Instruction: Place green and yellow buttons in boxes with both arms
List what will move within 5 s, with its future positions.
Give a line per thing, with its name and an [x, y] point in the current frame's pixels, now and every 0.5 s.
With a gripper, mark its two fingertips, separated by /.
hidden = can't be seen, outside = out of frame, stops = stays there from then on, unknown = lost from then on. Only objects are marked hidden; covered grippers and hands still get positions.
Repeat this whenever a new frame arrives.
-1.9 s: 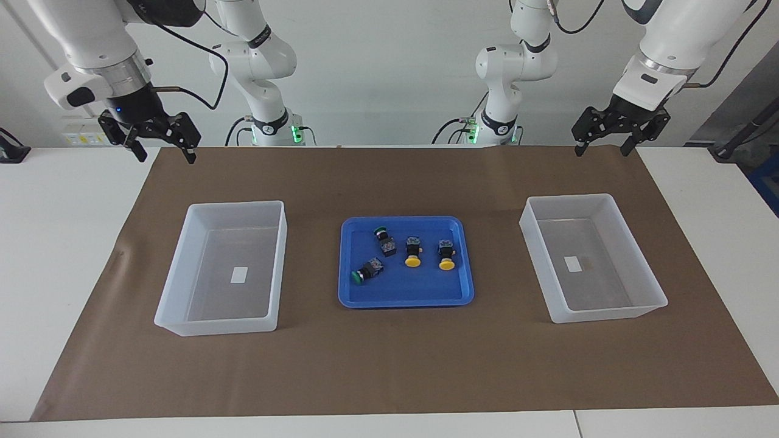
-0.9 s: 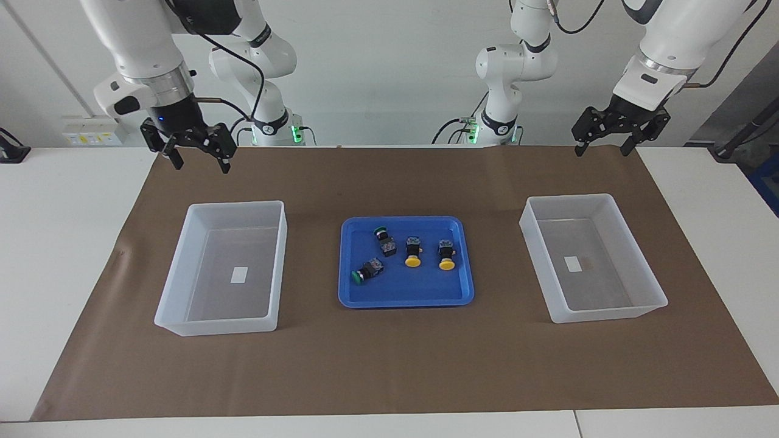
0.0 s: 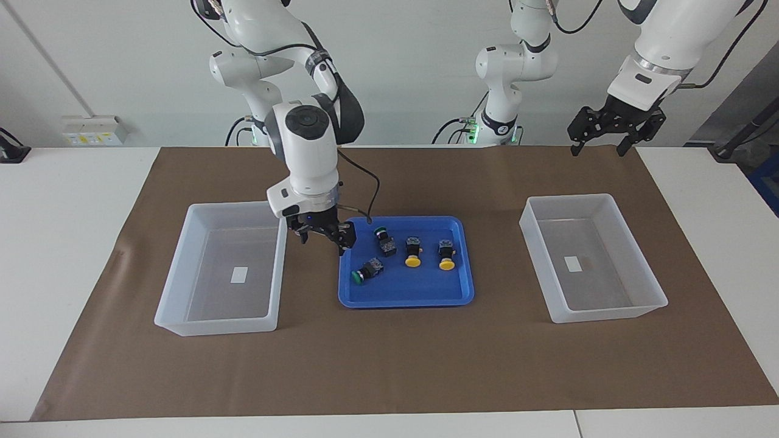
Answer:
green push button: [368, 271] [368, 271] [368, 271] [368, 272] [368, 273] [306, 263] [230, 272] [217, 281] stops
yellow push button: [447, 254] [447, 254] [447, 254] [447, 254] [447, 254] [447, 254] [447, 254] [447, 254] [446, 254] [451, 253] [528, 243]
robot's left gripper: [577, 152]/[620, 152] [563, 160]/[607, 161] [559, 163]/[603, 164] [548, 177]/[590, 179] [506, 198]/[546, 203] [446, 230]/[482, 235] [435, 233]/[469, 238] [427, 238]/[459, 240] [425, 246]/[454, 247] [439, 247]/[452, 247] [510, 232]/[525, 230]
robot's right gripper: [305, 242]/[339, 253] [352, 245]/[382, 260] [353, 255]/[382, 269] [359, 262]/[383, 275] [365, 268]/[379, 276] [307, 253]/[325, 260] [216, 265]/[236, 266] [217, 276]/[236, 274] [205, 280]/[230, 277] [206, 266]/[245, 261] [279, 250]/[317, 243]

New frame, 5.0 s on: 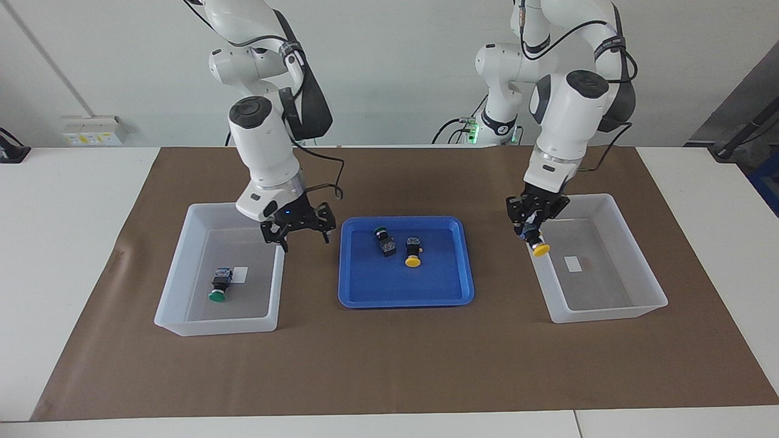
green push button: [385, 241] [385, 241] [385, 241] [381, 240] [312, 236] [239, 245] [241, 257] [246, 263] stops
yellow push button: [536, 242] [590, 255] [594, 268] [590, 282] [577, 295] stops
yellow push button: [413, 252] [413, 252] [413, 252] [413, 252] [413, 252] [413, 252] [413, 252] [413, 252] [413, 252] [413, 252] [430, 250]
robot's left gripper: [518, 233]/[532, 231] [575, 246]/[589, 246] [585, 255]/[600, 255] [574, 273]/[588, 273] [569, 290]/[587, 290] [572, 275]/[608, 277] [527, 230]/[565, 236] [452, 227]/[488, 234] [410, 238]/[442, 245] [396, 245]/[425, 251] [414, 247]/[428, 249]
robot's right gripper: [286, 250]/[324, 242] [358, 249]/[391, 237] [369, 254]/[397, 243] [378, 253]/[391, 248] [316, 241]/[333, 238] [233, 254]/[249, 251] [236, 266]/[251, 264] [221, 265]/[256, 264] [186, 234]/[227, 235] [159, 179]/[203, 181] [152, 165]/[197, 168]

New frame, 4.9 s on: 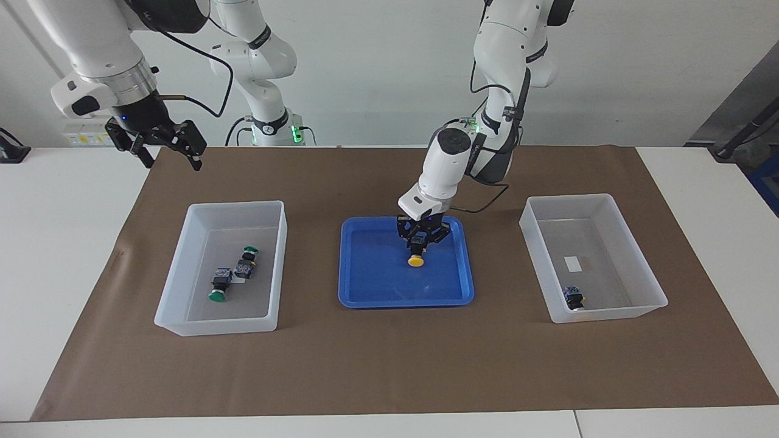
yellow push button: [416, 251] [485, 247] [556, 255] [593, 269] [585, 271] [570, 268] [562, 269] stops
robot's left gripper: [408, 247]/[422, 249] [470, 238]/[485, 239] [545, 249]/[560, 247] [585, 266]/[599, 264] [572, 267]/[586, 266] [553, 260]/[580, 259] [561, 251]/[595, 252] [545, 220]/[583, 224] [542, 190]/[583, 195] [559, 165]/[604, 170] [556, 158]/[598, 162]

